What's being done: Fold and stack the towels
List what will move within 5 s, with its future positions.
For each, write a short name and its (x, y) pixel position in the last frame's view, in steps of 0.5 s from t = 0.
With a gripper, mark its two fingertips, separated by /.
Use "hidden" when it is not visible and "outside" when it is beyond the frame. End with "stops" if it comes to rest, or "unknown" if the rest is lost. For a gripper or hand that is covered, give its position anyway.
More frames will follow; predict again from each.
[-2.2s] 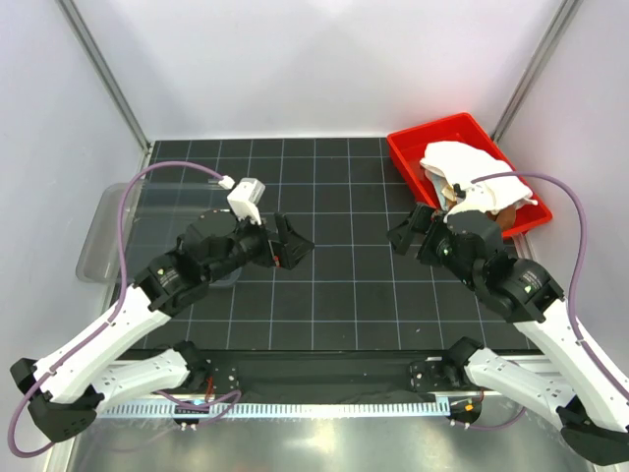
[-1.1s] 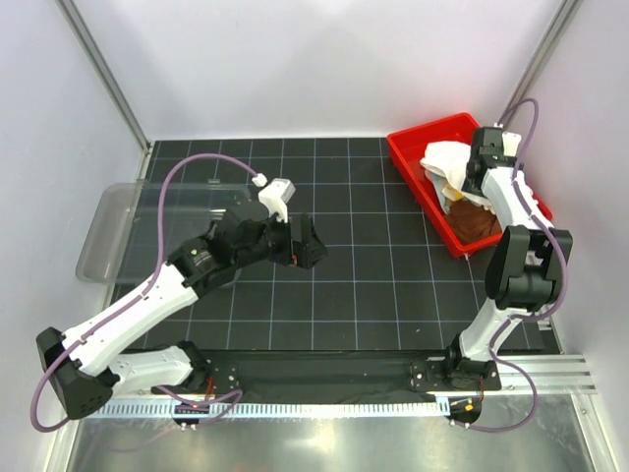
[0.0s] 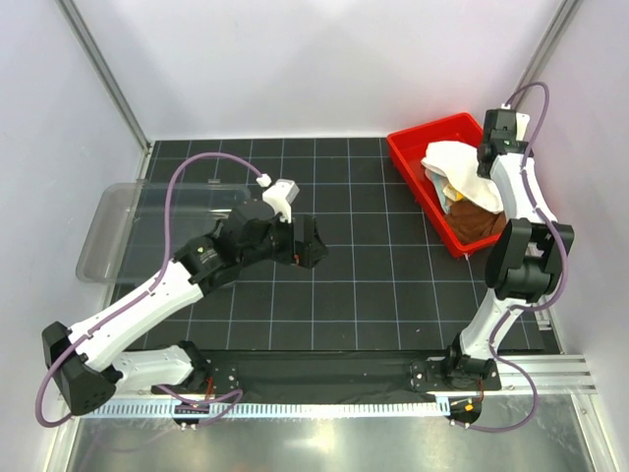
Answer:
white towel: (476, 176) (469, 165) (463, 155) (434, 174) (398, 203) (361, 231) (357, 238) (360, 244) (367, 248) (354, 232) (310, 185)
brown towel: (472, 215) (470, 215) (469, 214) (451, 219) (427, 224) (404, 230) (400, 231) stops
blue and pink patterned towel: (445, 191) (443, 188) (440, 185) hidden hidden hidden hidden hidden hidden hidden (361, 192)
yellow and white towel: (457, 190) (455, 184) (453, 178) hidden hidden hidden hidden hidden hidden hidden (395, 210)
robot's left gripper: (295, 241)/(327, 249) (294, 240)/(326, 248) (289, 240)/(321, 247) (239, 184)/(271, 177) (253, 218)/(281, 214) (279, 228)/(302, 222) (271, 234)/(297, 230) (286, 204)/(310, 206) (317, 254)/(343, 267) (338, 272)/(339, 272) (281, 137)/(281, 137)
robot's right gripper: (497, 178)/(497, 178) (488, 195)/(507, 197) (497, 169)/(497, 169) (438, 106)/(439, 106) (345, 242)/(345, 242) (302, 309)/(302, 309) (298, 290)/(298, 290) (389, 284)/(389, 284) (378, 255)/(399, 254) (394, 218)/(418, 221) (402, 199)/(431, 205)

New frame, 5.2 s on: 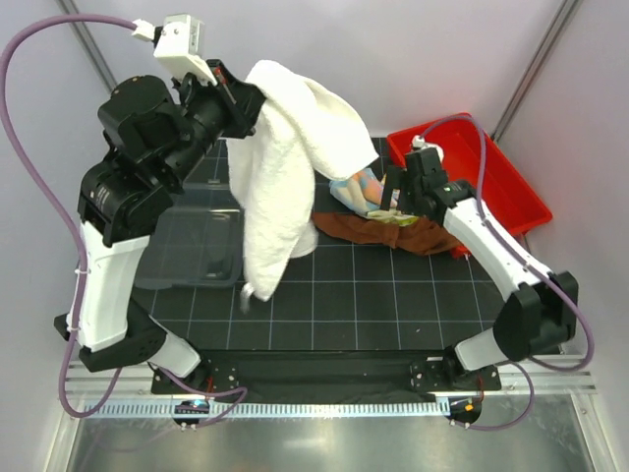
white towel: (288, 162) (287, 167) (290, 176) (301, 189) (314, 199) (327, 241) (319, 273) (318, 275) (318, 275) (329, 269) (340, 263)
brown towel: (398, 231) (398, 231) (410, 220) (448, 183) (468, 171) (458, 202) stops
blue and pink patterned towel: (361, 192) (360, 193) (378, 178) (437, 127) (457, 118) (434, 162) stops
yellow and white towel: (395, 210) (399, 212) (419, 195) (475, 139) (489, 128) (471, 183) stops
robot's left gripper: (264, 87)/(264, 87) (230, 84)/(230, 84) (254, 107)/(255, 107) (268, 118)/(269, 118) (304, 124)/(305, 124) (327, 173)/(327, 173) (305, 248)/(306, 248) (308, 250)/(309, 250) (310, 252)/(311, 251) (337, 265)/(361, 264) (315, 182)/(341, 184)
robot's right gripper: (385, 205)/(420, 210) (372, 220)/(399, 206) (384, 219)/(385, 218) (444, 133)/(447, 133) (490, 112)/(493, 112) (441, 173)/(468, 177) (385, 241)/(409, 251) (372, 249)/(388, 254) (372, 256)/(378, 257) (403, 222)/(403, 222) (437, 215)/(437, 215)

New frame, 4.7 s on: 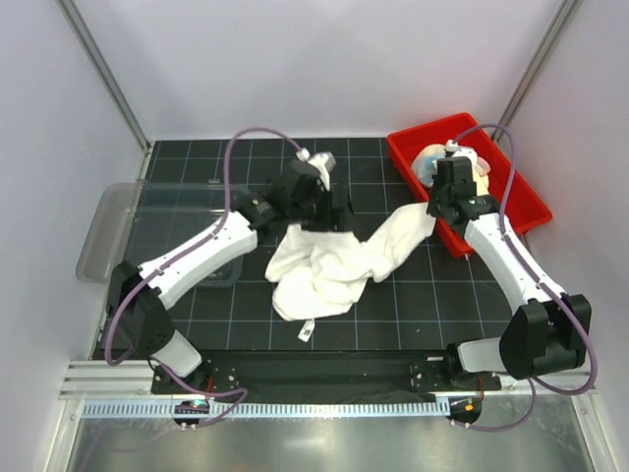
white towel: (338, 264) (342, 262) (345, 259) (344, 267) (336, 281) (321, 293) (316, 297) (319, 291) (324, 275) stops
robot's left gripper: (331, 224)/(357, 224) (338, 205)/(359, 211) (368, 201)/(385, 215) (379, 217)/(400, 231) (339, 270)/(353, 275) (312, 280)/(325, 283) (311, 280)/(325, 283) (320, 257)/(340, 261) (345, 203)/(369, 215) (360, 213)/(380, 226) (357, 203)/(374, 214)
robot's right gripper: (437, 207)/(437, 207) (438, 211)/(438, 211) (429, 180)/(429, 180) (426, 178)/(426, 178) (420, 224)/(432, 229) (401, 249)/(420, 258) (392, 241)/(411, 248) (409, 207)/(409, 208) (412, 178)/(413, 179) (411, 175)/(411, 175) (407, 182)/(408, 182)

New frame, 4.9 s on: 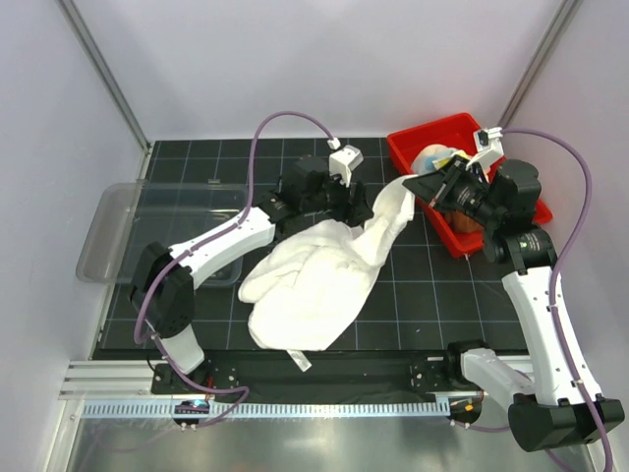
white towel: (324, 272) (324, 272) (324, 272) (324, 272) (338, 237) (346, 241) (355, 286) stops
robot's left gripper: (356, 203)/(374, 214) (363, 211)/(376, 221) (356, 208)/(369, 216) (365, 233)/(373, 239) (348, 182)/(348, 182) (317, 174)/(317, 174) (350, 248)/(353, 249) (330, 230)/(348, 237) (356, 257)/(375, 274) (357, 251)/(376, 270) (362, 261)/(379, 278)
robot's right gripper: (407, 182)/(408, 182) (406, 183)/(407, 183) (406, 184)/(407, 184) (405, 185)/(406, 185) (430, 144)/(431, 144) (457, 146)/(458, 145) (441, 212)/(442, 213) (445, 210)/(446, 210) (444, 208)/(445, 208) stops

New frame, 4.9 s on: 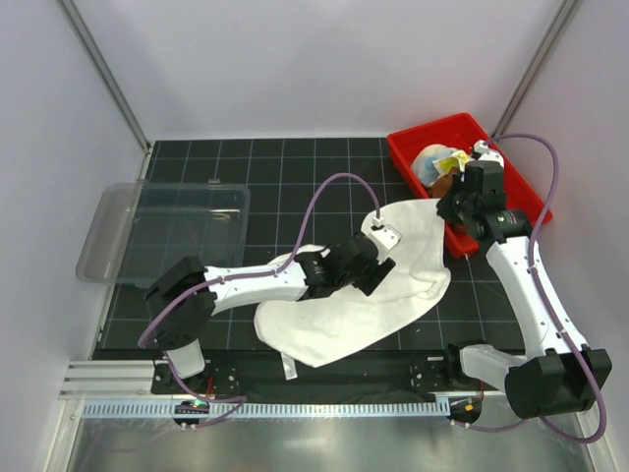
white towel: (356, 285) (356, 285) (365, 243) (364, 230) (384, 217) (347, 205) (358, 227) (363, 246) (355, 224) (320, 188) (320, 209)
robot's left gripper: (362, 262)/(379, 278) (369, 276)/(369, 276) (318, 177)/(318, 177) (217, 146)/(217, 146) (224, 123)/(224, 123) (263, 78)/(263, 78) (229, 150)/(229, 151) (185, 114)/(185, 114) (266, 60)/(266, 60) (240, 77)/(241, 77) (263, 134)/(264, 134)
robot's right gripper: (442, 205)/(443, 205) (441, 204)/(442, 205) (477, 150)/(479, 150) (543, 144)/(544, 143) (578, 90)/(579, 89) (428, 62)/(429, 62) (487, 154)/(488, 153) (584, 147)/(585, 145) (431, 16)/(432, 16) (379, 66)/(380, 66) (376, 116)/(376, 116)

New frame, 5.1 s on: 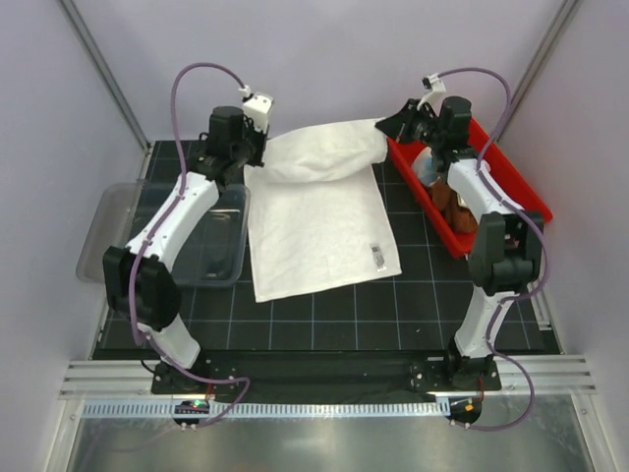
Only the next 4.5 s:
white towel: (320, 213) (322, 232) (323, 239) (324, 246) (332, 250) (341, 255) (348, 259) (350, 264) (352, 267) (354, 269)
robot's left gripper: (264, 146)/(264, 146) (263, 209)/(263, 209) (258, 230)/(258, 230) (265, 248)/(265, 248) (286, 275)/(287, 275) (291, 234)/(292, 234) (272, 270)/(272, 270) (286, 262)/(286, 262) (290, 288)/(290, 288) (287, 298)/(294, 300)
robot's right gripper: (378, 125)/(379, 125) (387, 173)/(388, 173) (391, 201)/(392, 201) (399, 227)/(399, 227) (418, 244)/(419, 244) (425, 232)/(426, 232) (417, 249)/(418, 249) (426, 229)/(427, 230) (431, 253)/(432, 253) (437, 254)/(448, 260)

